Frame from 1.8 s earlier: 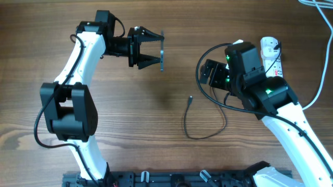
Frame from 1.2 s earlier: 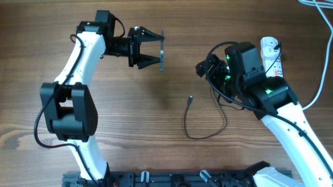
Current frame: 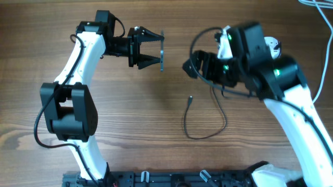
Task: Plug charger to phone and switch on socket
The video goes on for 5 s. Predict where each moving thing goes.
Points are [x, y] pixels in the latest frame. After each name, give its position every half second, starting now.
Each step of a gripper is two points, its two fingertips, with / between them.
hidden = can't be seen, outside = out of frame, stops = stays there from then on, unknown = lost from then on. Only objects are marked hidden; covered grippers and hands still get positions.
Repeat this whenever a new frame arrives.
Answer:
blue-screen smartphone: [162, 51] [162, 51] hidden hidden hidden hidden hidden hidden [202, 49] [202, 48] [189, 50]
robot's left gripper: [162, 58]/[163, 39] [162, 58]/[163, 39] [162, 58]/[163, 39] [162, 58]/[163, 39] [162, 59]/[163, 40] [162, 59]/[163, 40] [162, 59]/[163, 39] [162, 62]/[163, 35] [162, 63]/[163, 36] [161, 66]/[163, 37] [165, 63]/[166, 39]
robot's right gripper: [183, 65]/[209, 72] [157, 61]/[189, 59] [154, 59]/[173, 60] [156, 56]/[171, 57] [157, 54]/[170, 55] [161, 54]/[166, 54] [162, 54]/[163, 54] [174, 52]/[175, 52] [205, 44]/[206, 44] [206, 45]/[207, 46] [185, 42]/[185, 43]

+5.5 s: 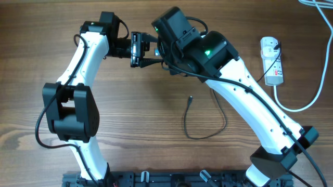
blue-screen smartphone: [169, 52] [169, 51] [168, 51] [167, 51] [160, 50] [147, 49] [139, 50] [136, 52] [132, 56] stops
robot's left gripper: [166, 59]/[166, 42] [166, 58]/[166, 44] [166, 54]/[166, 47] [166, 51]/[166, 50] [165, 53]/[165, 52] [143, 49]/[143, 48] [141, 50]/[141, 49] [136, 54]/[136, 53] [131, 57]/[131, 56] stops
robot's right gripper: [169, 49]/[169, 50] [171, 48]/[171, 49] [169, 50]/[169, 51] [160, 36]/[179, 62] [215, 39]/[241, 57] [213, 59]/[235, 75] [199, 71]/[221, 84] [189, 86]/[210, 97] [186, 92]/[207, 104] [184, 104]/[202, 111] [186, 107]/[195, 110]

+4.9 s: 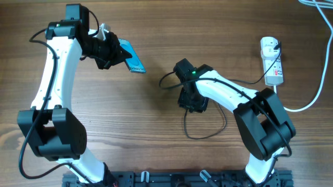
blue-screen smartphone: [132, 56] [132, 56] [132, 56] [133, 55] [139, 47] [146, 40] [158, 42] [162, 49] stops
black charger cable: [220, 103] [220, 103] [220, 103] [219, 103] [215, 101] [211, 100] [208, 97] [206, 93] stops
robot's left gripper: [130, 57]/[131, 57] [130, 57]/[131, 57] [130, 58]/[131, 57] [130, 58]/[131, 57] [130, 58]/[131, 57] [139, 42]/[139, 42] [161, 47]/[162, 46] [162, 52]/[162, 52] stops
robot's right gripper: [186, 107]/[195, 110] [185, 106]/[192, 108] [186, 105]/[190, 106] [187, 105]/[190, 106] [187, 105]/[189, 105] [181, 95]/[182, 95] [166, 97]/[166, 96] [163, 86]/[164, 86] stops

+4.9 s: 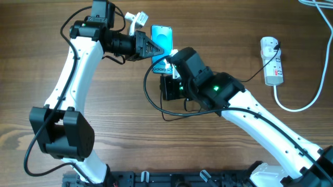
blue-screen smartphone: [162, 49] [161, 50] [159, 50] [158, 52] [153, 65] [173, 76] [183, 82] [181, 82] [179, 81] stops
black charger cable: [204, 92] [205, 93] [205, 93] [205, 94] [202, 98] [210, 103] [215, 105] stops
robot's left gripper: [163, 52]/[163, 52] [161, 53]/[162, 53] [160, 54]/[160, 54] [158, 54]/[159, 54] [153, 60]/[153, 60] [177, 81]/[178, 81] [184, 84]/[184, 83] [181, 82]/[181, 82] [179, 83]/[181, 82] [178, 83]/[181, 82] [173, 85]/[179, 84]
robot's right gripper: [162, 86]/[162, 86] [161, 86]/[161, 86] [160, 86]/[160, 86] [158, 84]/[160, 84] [166, 80]/[191, 82] [202, 88]/[226, 98] stops

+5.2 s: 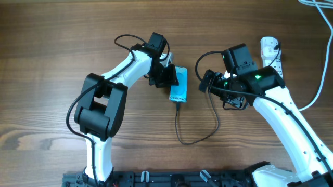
robot's left gripper: [171, 86]/[179, 85] [153, 83]/[174, 78] [80, 69]/[110, 60] stops
robot's right gripper: [201, 86]/[225, 97] [202, 90]/[226, 101] [198, 90]/[221, 102] [197, 81]/[220, 89] [239, 46]/[265, 60] [297, 45]/[317, 67] [296, 50]/[312, 70] [283, 58]/[299, 76] [280, 60]/[296, 77] [279, 60]/[295, 77] [283, 64]/[299, 83]

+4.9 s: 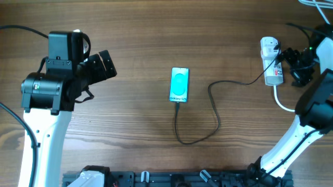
robot's right gripper: [276, 66]/[292, 84] [276, 67]/[300, 88] [249, 110]/[273, 128] [248, 108]/[272, 126] [249, 113]/[274, 127] [247, 114]/[273, 125] [246, 115]/[273, 123] [226, 104]/[251, 98] [223, 104]/[248, 93] [229, 99]/[259, 88] [233, 96]/[264, 88]

